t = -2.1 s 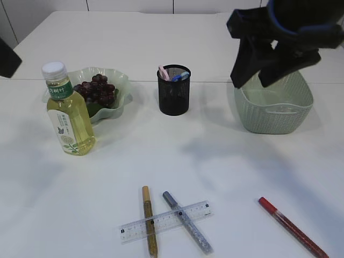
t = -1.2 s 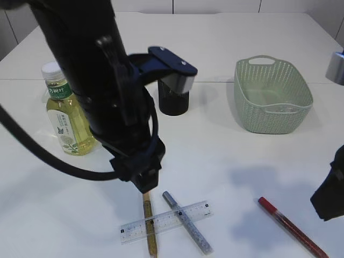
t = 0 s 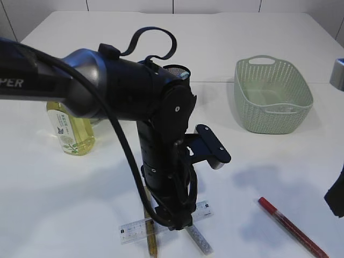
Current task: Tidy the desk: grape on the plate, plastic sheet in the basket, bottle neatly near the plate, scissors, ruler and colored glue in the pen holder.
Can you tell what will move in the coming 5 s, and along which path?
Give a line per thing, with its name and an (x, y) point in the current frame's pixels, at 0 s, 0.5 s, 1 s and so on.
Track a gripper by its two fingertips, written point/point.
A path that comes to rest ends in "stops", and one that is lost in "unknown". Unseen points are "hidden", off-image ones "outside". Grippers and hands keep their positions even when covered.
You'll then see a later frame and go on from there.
robot's left gripper: (165, 198)/(177, 226) (169, 201)/(180, 228) (168, 205)/(179, 233) (167, 205)/(178, 232) (165, 201)/(177, 227) (165, 201)/(177, 227) (166, 202)/(178, 228) (166, 203)/(182, 232) (166, 203)/(182, 232) (165, 206)/(181, 235) (165, 208)/(181, 237)

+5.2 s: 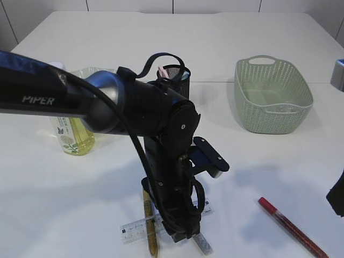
clear plastic ruler: (168, 221) (168, 221) (168, 221) (168, 221) (167, 222) (165, 223) (163, 225) (164, 223) (166, 216) (160, 199) (162, 150)
robot's left gripper: (165, 210)/(181, 238) (162, 206)/(177, 232) (162, 208)/(177, 233) (162, 211)/(177, 235) (162, 213)/(176, 235) (165, 217)/(173, 231) (162, 218)/(171, 232) (158, 223)/(166, 237) (164, 213)/(174, 226) (162, 194)/(173, 206) (164, 166)/(176, 176)

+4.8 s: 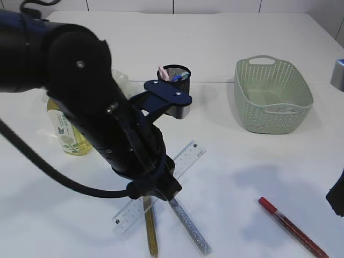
clear plastic ruler: (159, 187) (164, 110) (169, 33) (173, 30) (174, 31) (168, 33) (173, 40) (174, 44) (171, 60) (168, 77) (168, 77)
robot's left gripper: (158, 186)/(170, 198) (179, 134)/(192, 143) (173, 32)/(188, 36) (173, 0)/(188, 2) (177, 17)/(190, 19) (170, 24)/(182, 25) (175, 34)/(186, 35) (177, 39)/(188, 40) (175, 42)/(190, 43) (175, 35)/(191, 36) (163, 25)/(181, 27)
robot's right gripper: (336, 208)/outside (336, 208)/outside (336, 208)/outside (341, 205)/outside outside outside outside outside outside outside (343, 192)/outside

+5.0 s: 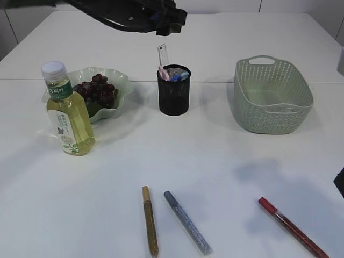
robot's left gripper: (166, 25)/(184, 26) (100, 43)/(123, 45) (52, 18)/(82, 18) outside/(26, 52) outside outside outside outside outside outside outside
robot's right gripper: (343, 192)/outside (337, 192)/outside (333, 194)/outside (326, 206)/outside (288, 209)/(304, 196) (281, 217)/(295, 203) (286, 219)/(300, 205) (285, 232)/(299, 218) (288, 236)/(301, 222) (292, 232)/(306, 221) (289, 238)/(303, 227)

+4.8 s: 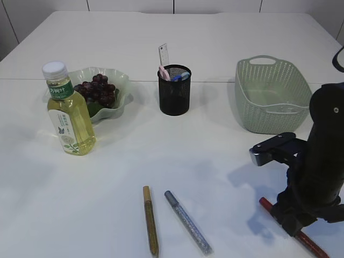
red glitter glue pen: (295, 230) (295, 230) (295, 230) (295, 230) (293, 230) (293, 228) (293, 222) (288, 207) (268, 153) (249, 87) (229, 36)
robot's right gripper: (289, 233)/(304, 222) (289, 240)/(303, 228) (288, 241)/(303, 230) (288, 244)/(303, 232) (291, 241)/(299, 234) (292, 240)/(298, 235) (291, 232)/(298, 228) (286, 220)/(294, 218) (263, 167)/(271, 164) (238, 101)/(246, 99) (226, 38)/(234, 36)

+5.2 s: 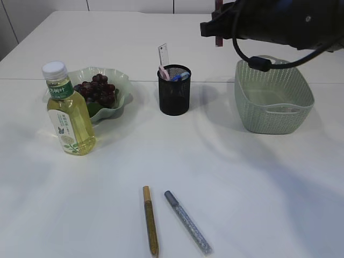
clear plastic ruler: (168, 77) (168, 77) (168, 77) (168, 77) (169, 78) (171, 79) (173, 80) stops
red glitter glue pen: (219, 14) (183, 19) (176, 28) (175, 38) (175, 65) (174, 92) stops
robot's right gripper: (213, 20)/(221, 18) (176, 18)/(183, 16) (170, 40)/(177, 37) (170, 41)/(177, 38) (170, 43)/(176, 41) (166, 58)/(179, 54) (168, 42)/(183, 37) (191, 103)/(207, 99) (198, 124)/(216, 121) (189, 186)/(209, 182) (191, 198)/(210, 191)

